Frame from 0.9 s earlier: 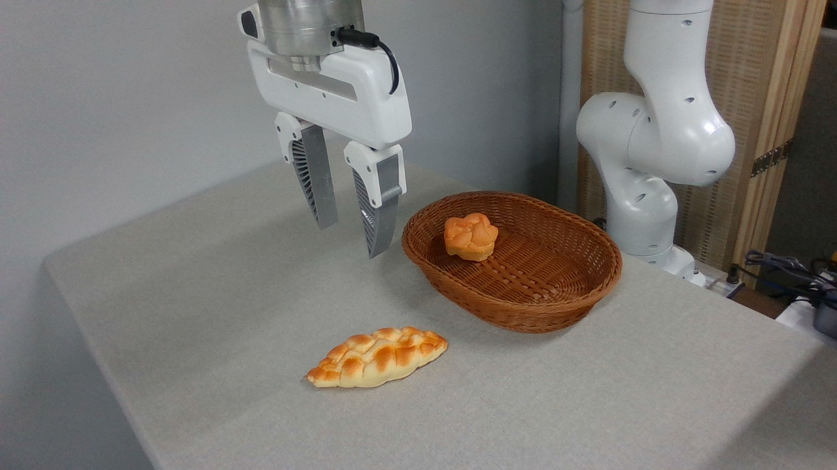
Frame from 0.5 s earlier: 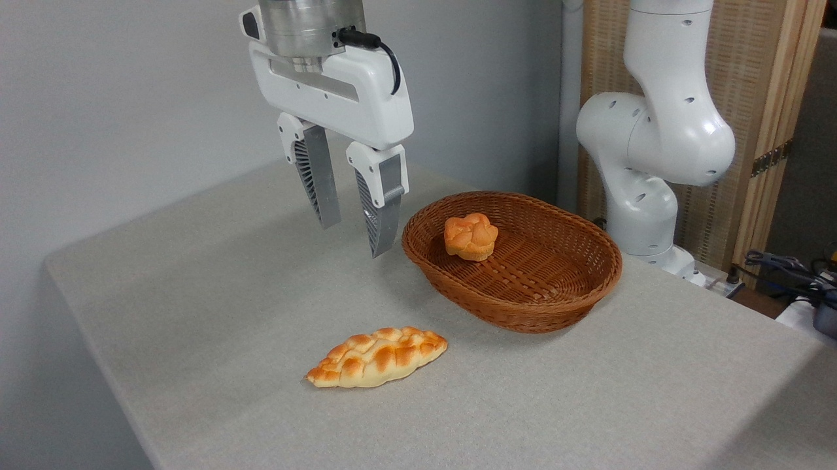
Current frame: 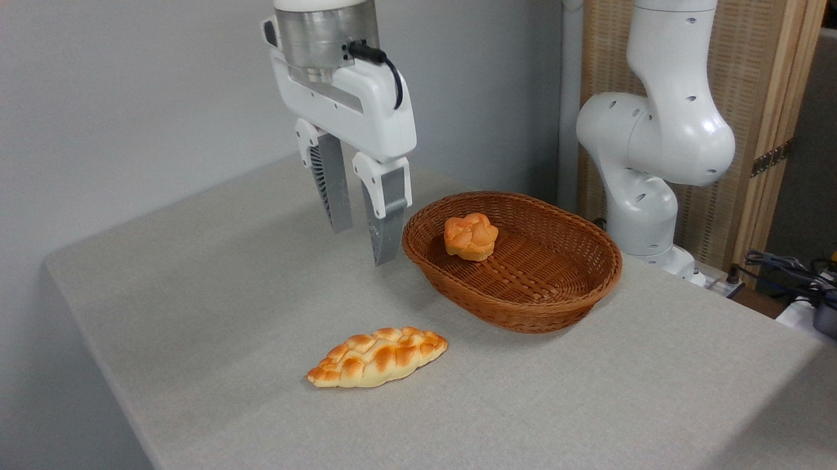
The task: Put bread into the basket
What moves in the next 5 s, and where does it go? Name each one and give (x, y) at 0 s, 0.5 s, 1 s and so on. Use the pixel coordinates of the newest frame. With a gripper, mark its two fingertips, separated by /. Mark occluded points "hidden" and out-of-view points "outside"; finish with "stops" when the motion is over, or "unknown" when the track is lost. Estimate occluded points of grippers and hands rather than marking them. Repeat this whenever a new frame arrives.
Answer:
long braided bread loaf: (377, 358) (377, 358) (375, 356) (374, 355) (371, 352) (372, 283) (464, 239) (516, 245) (543, 279) stops
robot gripper: (341, 230)/(385, 262) (371, 305)/(399, 338) (373, 324)/(394, 354) (375, 342)/(390, 371) (374, 347)/(379, 358) (378, 273)/(387, 283) (470, 232)/(477, 238) (518, 238)/(525, 246) (509, 235)/(547, 261) (391, 176)/(425, 211) (307, 187)/(353, 215)

